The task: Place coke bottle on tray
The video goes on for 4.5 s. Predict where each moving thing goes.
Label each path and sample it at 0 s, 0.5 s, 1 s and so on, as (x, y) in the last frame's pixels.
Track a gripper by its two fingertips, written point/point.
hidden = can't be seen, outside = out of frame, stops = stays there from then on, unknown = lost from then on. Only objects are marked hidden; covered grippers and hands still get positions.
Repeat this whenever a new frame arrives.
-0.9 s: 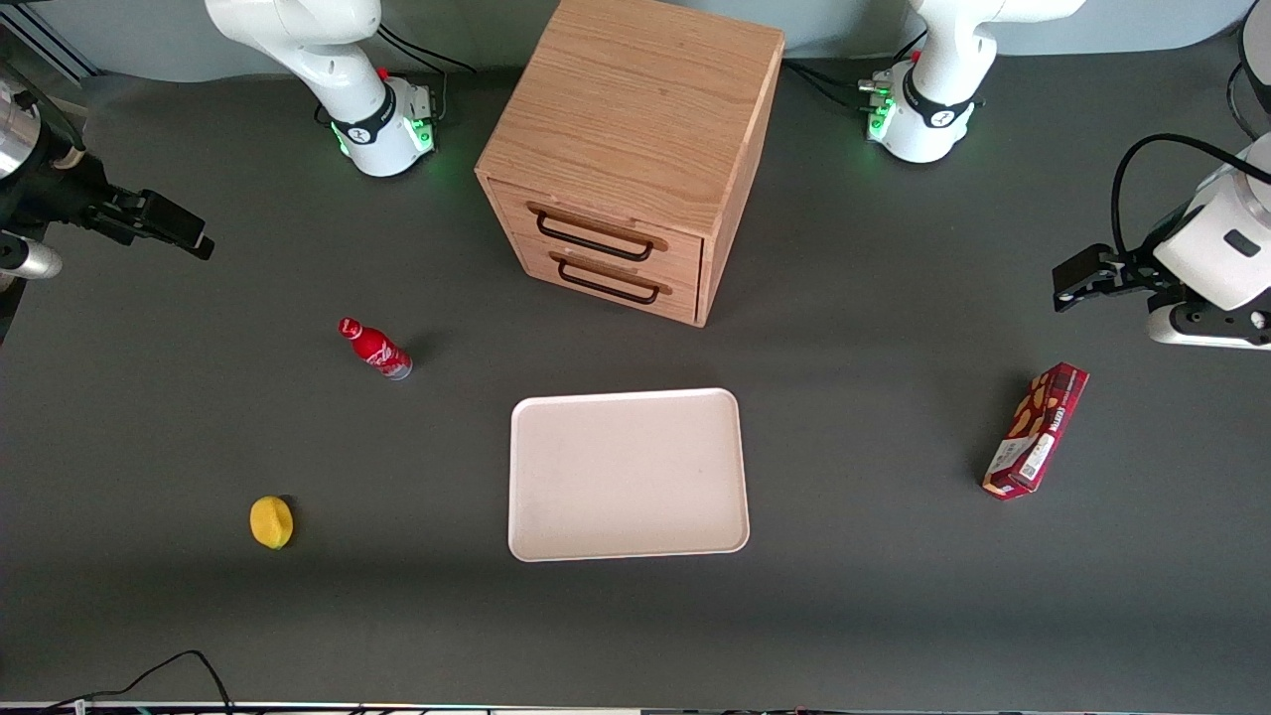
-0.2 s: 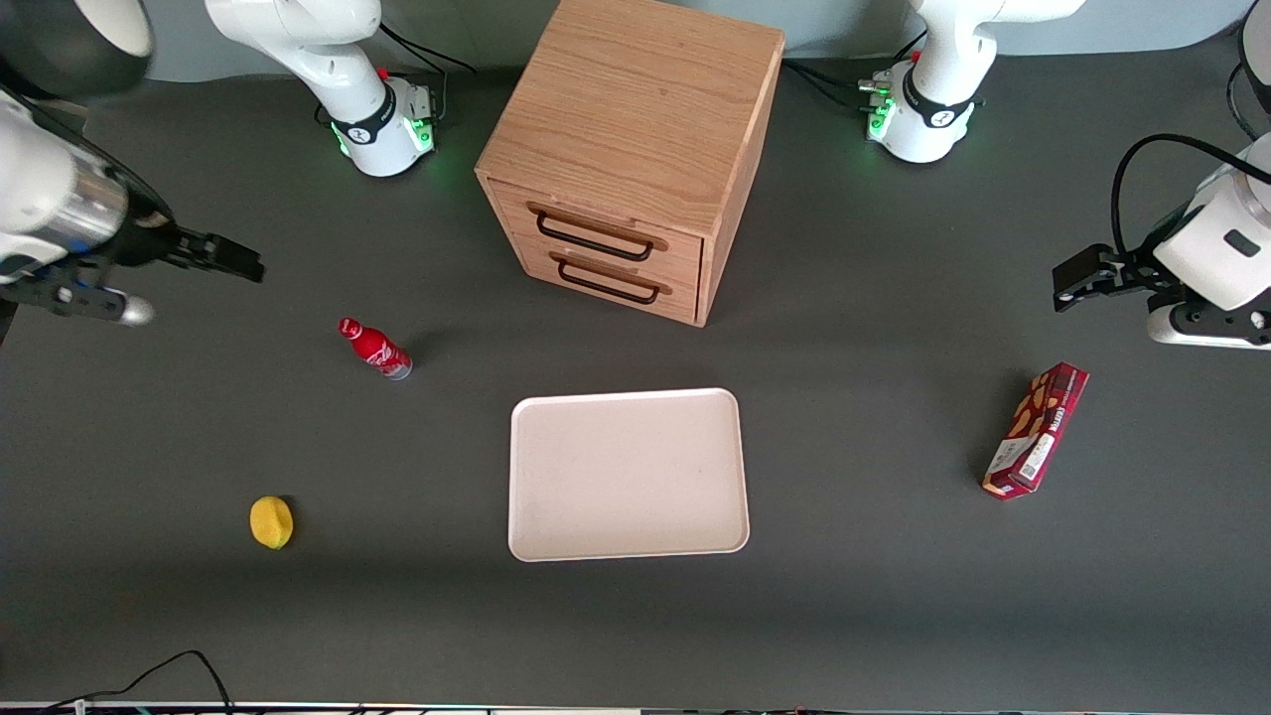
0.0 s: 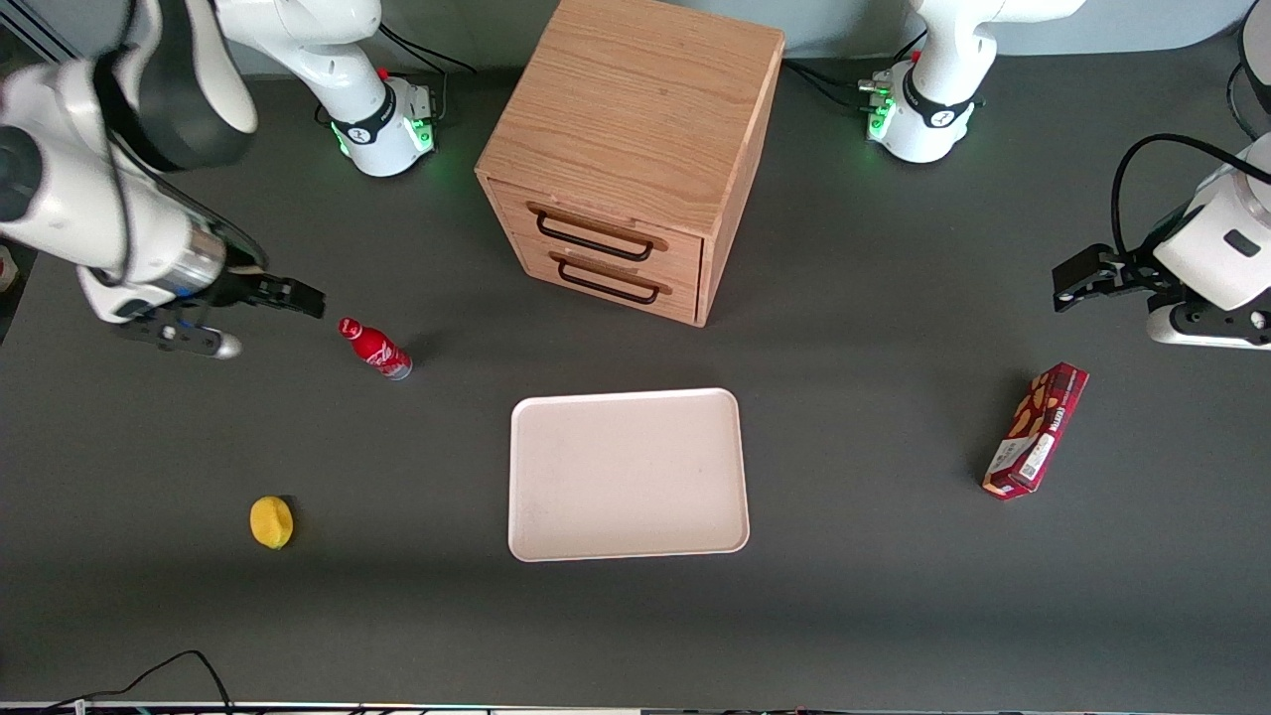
red coke bottle: (377, 352) (377, 352) (385, 352) (344, 333) (366, 369) (435, 438) (504, 506) (530, 533) stops
gripper: (268, 304)/(327, 315) (330, 331)/(381, 341) (361, 334)/(378, 337) (327, 316)/(346, 319) (222, 283)/(246, 286) (386, 410)/(406, 420) (499, 505)/(514, 518) (505, 512)/(520, 525) (466, 485)/(511, 524) (276, 327)/(348, 357)

